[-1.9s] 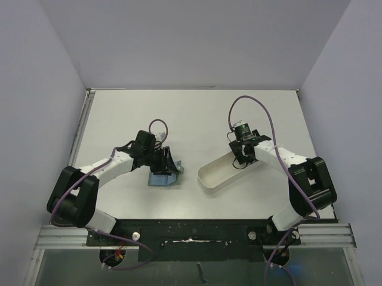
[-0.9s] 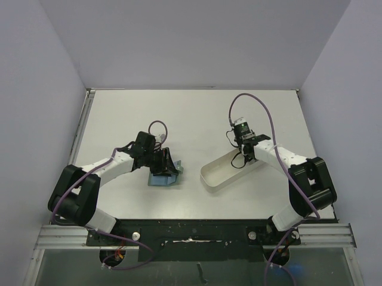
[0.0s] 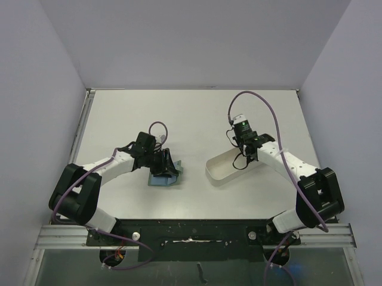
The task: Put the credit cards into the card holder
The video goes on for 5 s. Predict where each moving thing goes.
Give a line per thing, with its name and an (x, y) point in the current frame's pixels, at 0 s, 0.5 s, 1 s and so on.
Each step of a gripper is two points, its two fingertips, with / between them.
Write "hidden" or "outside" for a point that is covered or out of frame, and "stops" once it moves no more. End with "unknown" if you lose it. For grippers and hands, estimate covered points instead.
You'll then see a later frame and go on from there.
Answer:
silver credit card: hidden hidden hidden (180, 149) (178, 148) (170, 149) (165, 151) (164, 153) (164, 154) (161, 161) (158, 170)
robot's left gripper: (172, 176)/(177, 174) (176, 175)/(180, 173) (169, 170)/(173, 167) (153, 166)/(156, 163) (156, 163)/(157, 158) (158, 156)/(157, 152) (158, 156)/(157, 153) (159, 155)/(158, 152) (159, 153)/(159, 153) (156, 158)/(156, 158) (154, 171)/(154, 171)
robot's right gripper: (250, 149)/(250, 149) (246, 143)/(246, 143) (211, 147)/(211, 147) (182, 147)/(182, 147) (180, 146)/(180, 146) (171, 144)/(171, 144) (167, 148)/(167, 148) (168, 151)/(168, 151) (168, 152)/(171, 151) (174, 149)/(183, 149) (170, 157)/(175, 156)

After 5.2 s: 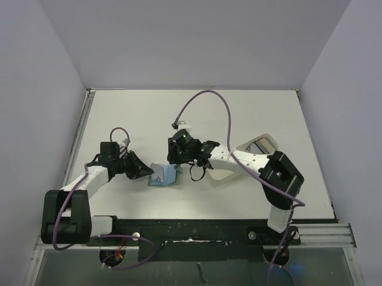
silver credit card: (157, 173) (161, 175) (162, 174) (162, 173) (163, 172) (164, 173) (165, 174) (166, 175) (166, 176) (166, 177) (163, 170)
robot's left gripper: (154, 172)/(154, 172) (158, 175)/(158, 175) (160, 175)/(160, 175) (159, 173)/(159, 173) (159, 170)/(159, 170) (160, 170)/(160, 170) (161, 170)/(161, 170) (163, 173)/(163, 173) (162, 176)/(162, 176) (163, 177)/(163, 177) (159, 167)/(159, 167)
robot's right gripper: (169, 158)/(173, 158) (171, 163)/(175, 162) (177, 166)/(179, 166) (182, 170)/(184, 170) (185, 167)/(186, 167) (186, 167)/(187, 166) (178, 161)/(179, 160) (169, 158)/(171, 158) (181, 174)/(182, 173) (183, 172)/(184, 171) (185, 169)/(186, 169)

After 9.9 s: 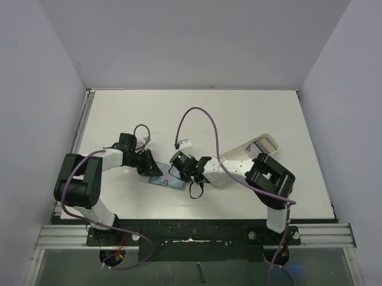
blue-green card holder: (168, 176) (168, 176) (168, 176) (168, 176) (168, 176) (176, 179) stops
silver credit card: (166, 175) (166, 175) (166, 175) (168, 176) (171, 176) (179, 178) (181, 179) (182, 179) (184, 179) stops
robot's left gripper: (162, 174)/(162, 174) (162, 176)/(162, 176) (163, 175)/(163, 175) (165, 175)/(165, 175) (168, 176)/(168, 176) (176, 178)/(176, 178) (172, 173)/(175, 171) (174, 175)/(177, 173) (179, 174)/(182, 173) (182, 175)/(185, 174) (178, 171)/(181, 169)
robot's right gripper: (185, 173)/(186, 173) (185, 173)/(186, 173) (185, 173)/(186, 173) (185, 173)/(186, 173) (185, 173)/(186, 172) (187, 172)/(190, 171) (192, 177)/(195, 176) (194, 176)/(197, 175) (195, 177)/(198, 176) (196, 177)/(198, 176) (194, 173)/(198, 172)

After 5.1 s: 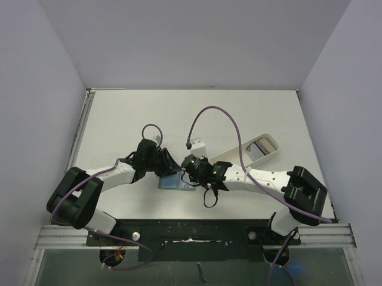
robot's left gripper: (177, 171)/(181, 169) (171, 164)/(181, 160) (165, 164)/(178, 163) (157, 163)/(170, 164) (153, 160)/(165, 160) stops
robot's right gripper: (193, 172)/(198, 170) (220, 155)/(229, 153) (255, 152)/(268, 151) (256, 154)/(272, 151) (251, 152)/(268, 147) (250, 149)/(267, 143) (255, 147)/(270, 142) (252, 149)/(269, 143) (253, 150)/(268, 145) (255, 149)/(266, 145) (259, 147)/(265, 145)

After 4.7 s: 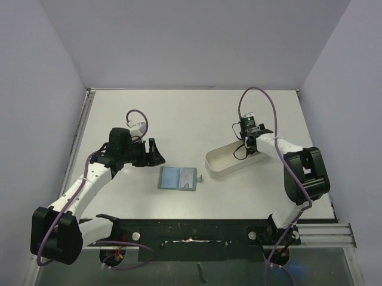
silver credit card: hidden hidden hidden hidden hidden hidden hidden (184, 163) (182, 167) (181, 170) (182, 171)
robot's left gripper: (152, 161)/(164, 161) (153, 162)/(165, 162) (154, 161)/(165, 162) (152, 164)/(162, 163) (157, 176)/(164, 173) (162, 181)/(166, 179) (168, 183)/(169, 183) (158, 180)/(161, 178) (162, 183)/(162, 183) stops
robot's right gripper: (257, 148)/(266, 145) (260, 147)/(265, 145) (261, 145)/(262, 145) (259, 144)/(259, 144) (244, 139)/(244, 139) (213, 141)/(213, 141) (197, 151)/(197, 151) (185, 162)/(185, 162) (182, 167)/(182, 167) (183, 170)/(183, 170) (185, 172)/(185, 172)

